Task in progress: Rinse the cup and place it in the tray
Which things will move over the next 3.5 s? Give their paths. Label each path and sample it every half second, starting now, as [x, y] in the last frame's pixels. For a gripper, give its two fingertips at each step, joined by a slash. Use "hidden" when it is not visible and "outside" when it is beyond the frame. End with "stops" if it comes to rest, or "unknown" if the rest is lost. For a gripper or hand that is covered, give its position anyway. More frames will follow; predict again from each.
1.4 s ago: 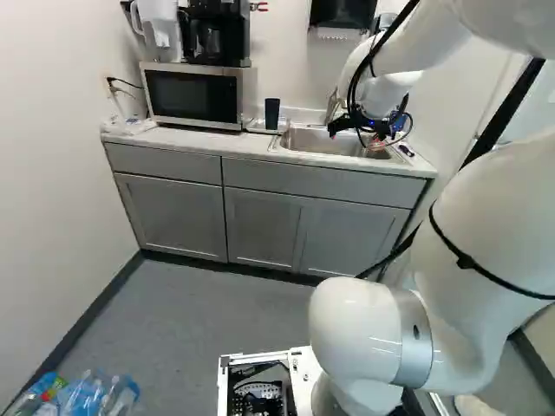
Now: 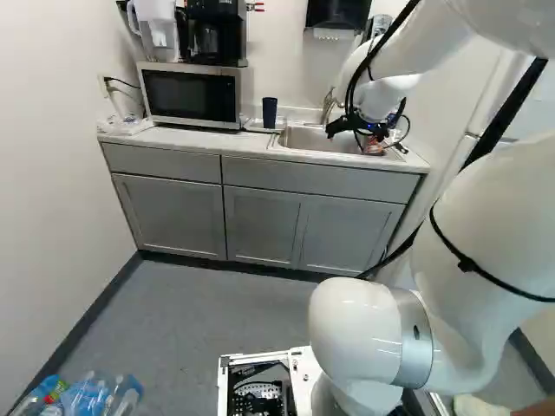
black robot gripper: [329, 136]/[358, 137] [321, 143]/[351, 145] [312, 151]/[343, 153] [300, 163]/[331, 166] [289, 176]/[321, 179] [283, 186]/[315, 189] [281, 192]/[314, 194] [279, 196]/[312, 198]

